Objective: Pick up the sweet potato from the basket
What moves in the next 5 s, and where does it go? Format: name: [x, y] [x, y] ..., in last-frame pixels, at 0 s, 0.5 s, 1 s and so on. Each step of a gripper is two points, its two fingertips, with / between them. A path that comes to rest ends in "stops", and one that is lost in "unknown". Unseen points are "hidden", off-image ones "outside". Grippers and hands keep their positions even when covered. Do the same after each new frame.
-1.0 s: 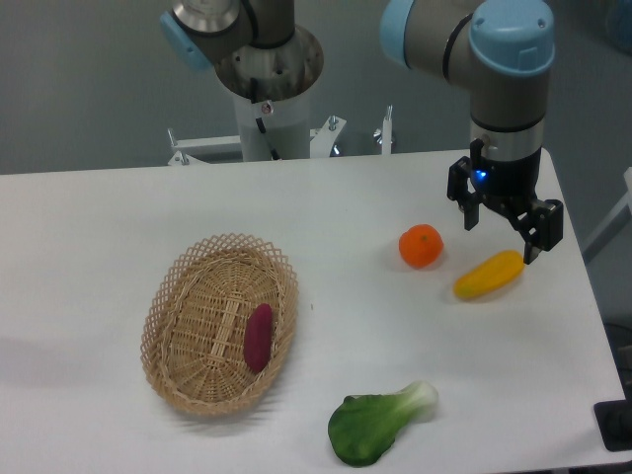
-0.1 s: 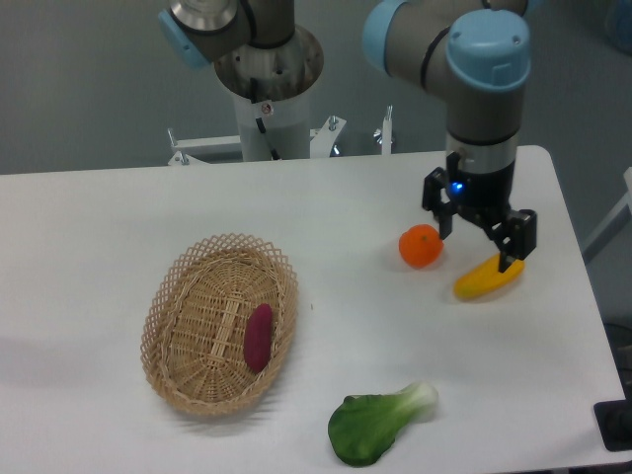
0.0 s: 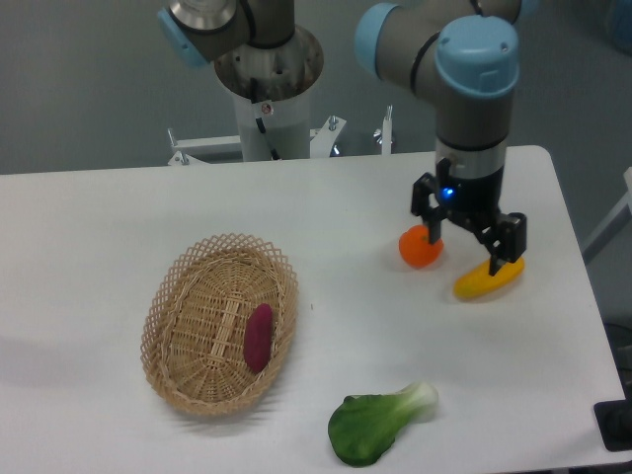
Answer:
purple sweet potato: [258, 338] [258, 338] [258, 338] [258, 338] [258, 338] [258, 338] [258, 338] [251, 337] [253, 335] [274, 332] [367, 302]
gripper: [492, 270]/[437, 241] [420, 299]/[358, 282] [317, 320]/[262, 304] [265, 327]/[217, 306] [261, 331]/[215, 309] [264, 336]/[220, 313] [272, 337]/[228, 316] [264, 338]/[238, 325] [256, 334]/[248, 330] [276, 332]/[267, 328] [394, 299]/[384, 295]

